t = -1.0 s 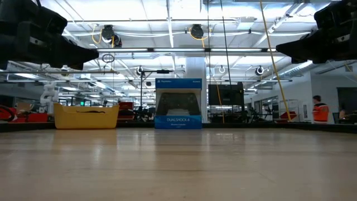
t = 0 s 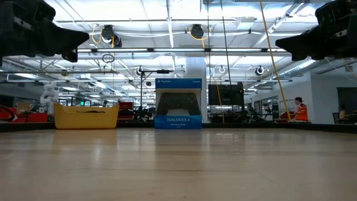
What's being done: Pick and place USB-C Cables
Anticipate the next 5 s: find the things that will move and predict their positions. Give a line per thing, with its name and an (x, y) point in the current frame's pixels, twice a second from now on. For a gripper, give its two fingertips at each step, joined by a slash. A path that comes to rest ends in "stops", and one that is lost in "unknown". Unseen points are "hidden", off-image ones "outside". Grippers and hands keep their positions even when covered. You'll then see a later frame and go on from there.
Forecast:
robot's left gripper: (88, 36)/(87, 36) (80, 26)/(80, 26) (86, 49)/(86, 49) stops

